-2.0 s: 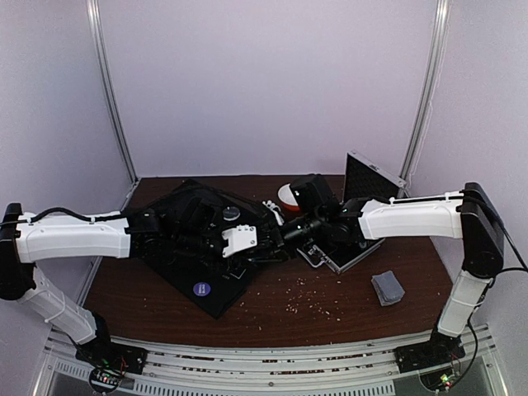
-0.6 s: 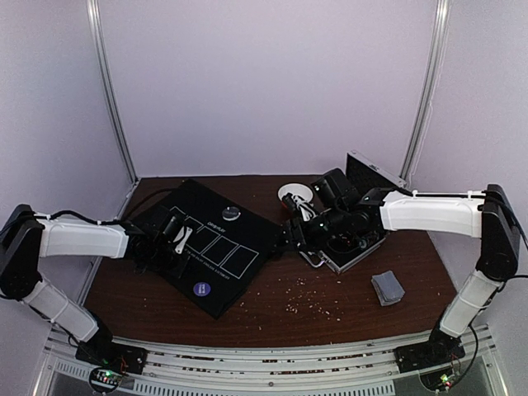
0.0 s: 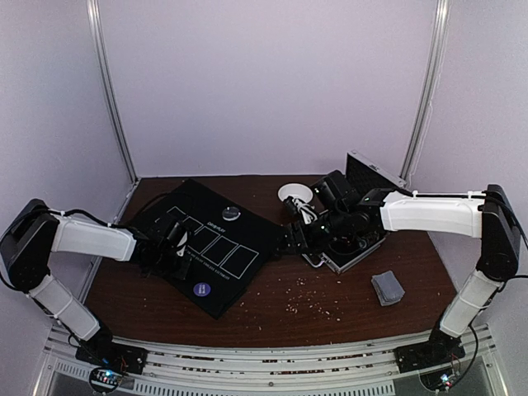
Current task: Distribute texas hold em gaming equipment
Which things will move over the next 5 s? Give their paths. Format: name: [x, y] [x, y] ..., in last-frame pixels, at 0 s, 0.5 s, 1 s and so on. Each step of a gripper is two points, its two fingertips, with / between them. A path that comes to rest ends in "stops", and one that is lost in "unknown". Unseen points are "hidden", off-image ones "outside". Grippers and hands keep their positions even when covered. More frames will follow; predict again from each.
left gripper: [178, 279]/[189, 269] [178, 279]/[189, 269] [177, 277]/[193, 267] [180, 262]/[195, 246] [180, 245]/[194, 229] [180, 234]/[194, 217] stops
right gripper: [278, 253]/[276, 241] [279, 253]/[276, 241] [280, 251]/[277, 239] [293, 242]/[287, 230] [311, 234]/[304, 224] [322, 229]/[315, 219] [322, 229]/[314, 219] [322, 229]/[314, 219] [322, 229]/[314, 219] [320, 231]/[312, 221] [318, 232]/[310, 222]

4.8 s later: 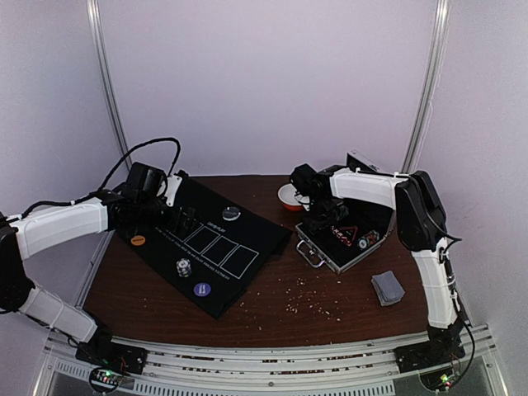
green poker chip stack: [324, 222] [324, 222] [324, 222] [324, 222] [315, 222] [288, 236] [254, 262] [242, 260] [240, 255] stops
left gripper: [181, 234]/[195, 218] [181, 235]/[196, 218] [182, 237]/[196, 219] [183, 237]/[197, 220] [192, 251]/[205, 234] [209, 273]/[220, 256] [227, 283]/[236, 265] [233, 275]/[241, 260] [233, 270]/[241, 256] stops
right gripper: [318, 233]/[309, 223] [319, 231]/[312, 222] [321, 230]/[313, 221] [321, 228]/[314, 219] [313, 227]/[306, 218] [287, 240]/[280, 230] [252, 265]/[247, 253] [242, 263]/[239, 252] [240, 260]/[237, 249] stops

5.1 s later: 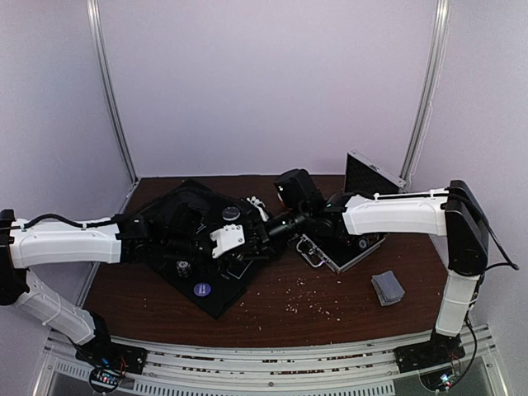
green poker chip stack: [238, 256] [237, 256] [237, 257] [236, 257] [230, 257] [217, 250] [202, 242] [181, 235] [163, 231] hidden hidden
left gripper: [233, 267]/[241, 255] [233, 266]/[240, 255] [232, 266]/[240, 255] [231, 265]/[239, 254] [225, 265]/[234, 254] [212, 258]/[221, 248] [197, 250]/[207, 240] [176, 242]/[186, 233] [156, 240]/[166, 233] [151, 248]/[161, 241] [148, 250]/[159, 243]
right gripper: [238, 261]/[235, 249] [239, 261]/[235, 249] [240, 262]/[236, 247] [241, 262]/[237, 245] [243, 251]/[239, 235] [248, 243]/[245, 230] [255, 238]/[252, 227] [265, 232]/[262, 224] [274, 229]/[271, 222] [277, 230]/[275, 223] [279, 231]/[276, 224]

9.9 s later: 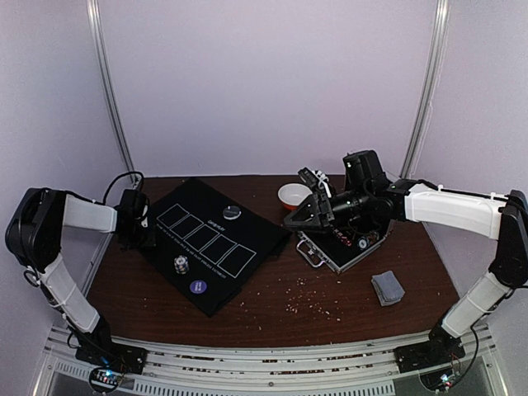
deck of playing cards: [388, 288] [388, 288] [388, 288] [388, 288] [388, 288] [388, 288] [388, 288] [388, 288] [388, 288] [384, 289] [336, 296]
left gripper: [140, 250]/[154, 246] [140, 251]/[154, 247] [137, 253]/[150, 247] [135, 253]/[147, 247] [134, 252]/[147, 246] [132, 244]/[142, 235] [137, 226]/[144, 213] [157, 205]/[161, 187] [168, 200]/[172, 182] stops
right gripper: [284, 228]/[282, 220] [285, 228]/[283, 220] [287, 224]/[286, 217] [289, 222]/[287, 215] [289, 222]/[287, 215] [293, 219]/[292, 212] [330, 244]/[327, 232] [376, 280]/[370, 263] [378, 289]/[390, 278] [373, 295]/[397, 289] [327, 303]/[348, 293]

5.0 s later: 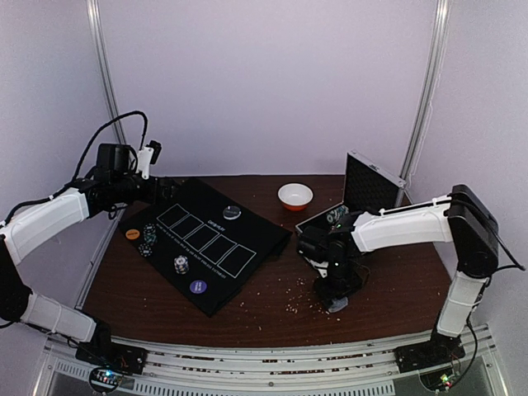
deck of playing cards: [332, 297] [277, 299] [275, 298] [275, 296] [273, 293] [273, 290] [266, 277] [249, 254] [242, 253] stops
left gripper: [172, 199]/[176, 182] [172, 199]/[177, 182] [179, 209]/[186, 193] [194, 231]/[207, 215] [198, 236]/[214, 221] [203, 242]/[221, 228] [213, 247]/[231, 232] [226, 250]/[238, 234] [232, 255]/[244, 239] [231, 255]/[242, 240] [230, 251]/[239, 240]
right gripper: [323, 304]/[343, 294] [269, 308]/[286, 307] [272, 312]/[284, 305] [278, 312]/[281, 294] [276, 308]/[278, 291] [275, 303]/[277, 289] [269, 288]/[270, 276] [253, 264]/[253, 251] [246, 262]/[247, 250] stops

